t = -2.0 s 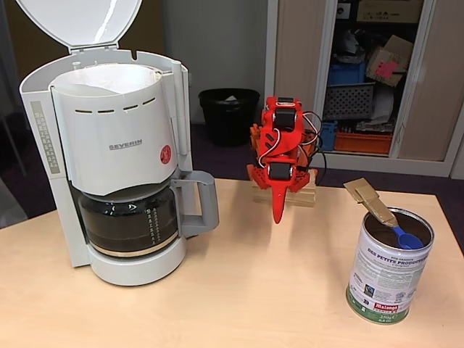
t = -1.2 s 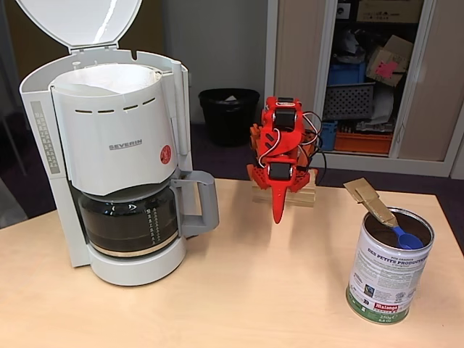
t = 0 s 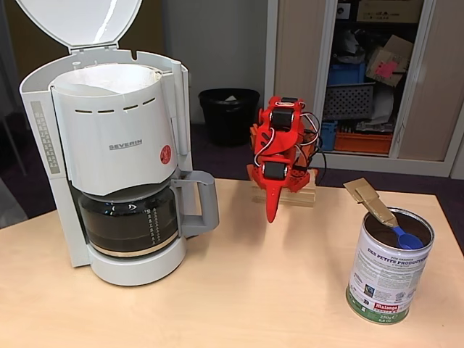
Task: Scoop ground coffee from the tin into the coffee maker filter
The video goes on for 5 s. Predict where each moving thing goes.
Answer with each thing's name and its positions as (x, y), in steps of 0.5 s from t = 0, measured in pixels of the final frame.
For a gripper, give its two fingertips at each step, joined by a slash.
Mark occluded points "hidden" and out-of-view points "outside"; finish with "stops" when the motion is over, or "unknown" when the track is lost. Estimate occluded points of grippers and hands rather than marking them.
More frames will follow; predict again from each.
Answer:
gripper: (271, 221)/(271, 221) (306, 222)/(306, 222) (306, 206)/(306, 206) (340, 191)/(347, 182) (354, 188)/(365, 174) (347, 192)/(356, 180) (349, 196)/(359, 186) (354, 196)/(366, 186) (362, 196)/(375, 188) (365, 197)/(378, 188) (369, 197)/(382, 188)

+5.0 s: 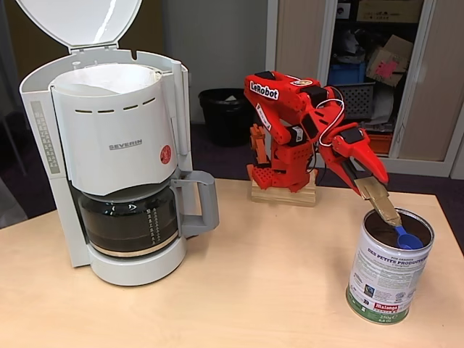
blue scoop with taped handle: (388, 212) (388, 212) (389, 212) (389, 211) (383, 210) (370, 208) (369, 208) (375, 209) (377, 206) (377, 200) (384, 193)
gripper: (369, 197)/(382, 188) (372, 202)/(385, 194) (377, 203)/(388, 196) (380, 199)/(381, 198) (376, 191)/(378, 190) (350, 193)/(352, 192) (348, 198)/(350, 198) (360, 200)/(362, 199) (364, 199)/(366, 199) (370, 193)/(372, 193) (388, 184)/(390, 184)

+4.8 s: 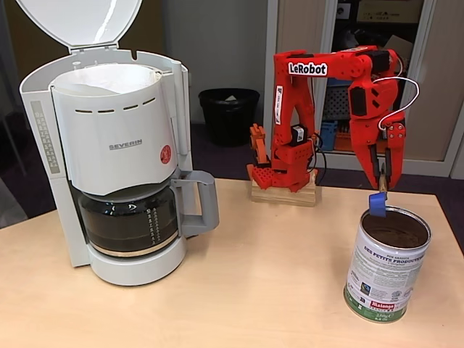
blue scoop with taped handle: (380, 194) (389, 191) (356, 145) (322, 98) (289, 51) (241, 51) (194, 52) (153, 55) (133, 67) (140, 69) (148, 72)
gripper: (379, 188)/(381, 187) (396, 184)/(397, 184) (421, 162)/(423, 162) (419, 92)/(420, 90) (309, 53)/(309, 51) (238, 63)/(238, 61) (193, 50)/(193, 48) (161, 63)/(161, 61) (134, 70)/(133, 68) (141, 56)/(140, 54) (160, 76)/(159, 76)

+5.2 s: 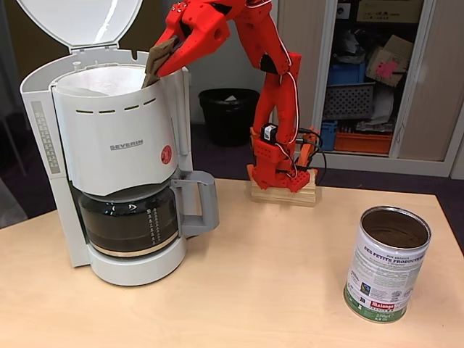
blue scoop with taped handle: (151, 73) (148, 67) (146, 67) (155, 75) (171, 72) (188, 68) (213, 69) (271, 83) (334, 96) (405, 108) (432, 141)
gripper: (164, 76)/(163, 76) (163, 62)/(162, 62) (158, 60)/(156, 60) (167, 78)/(166, 76) (170, 82)/(169, 80) (211, 84)/(211, 82) (216, 70)/(216, 68) (268, 75)/(268, 73) (351, 96)/(351, 95) (431, 97)/(431, 96) (443, 130)/(443, 129)

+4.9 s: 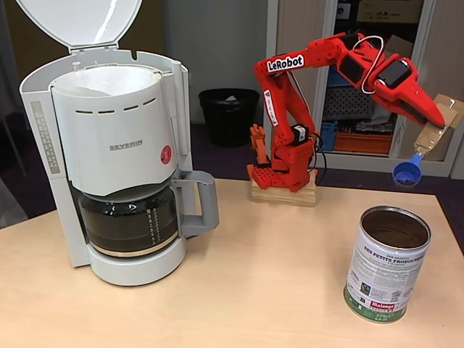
blue scoop with taped handle: (431, 136) (434, 157) (427, 191) (422, 197) (417, 203) (413, 209) (412, 211) (412, 214) stops
gripper: (445, 126)/(445, 125) (451, 144)/(451, 143) (443, 178)/(443, 178) (432, 195)/(432, 195) (419, 205)/(418, 205) (412, 209)/(407, 210) (410, 206)/(405, 207) (398, 205)/(392, 206) (353, 196)/(351, 194) (298, 191)/(298, 191) (270, 211)/(270, 211)

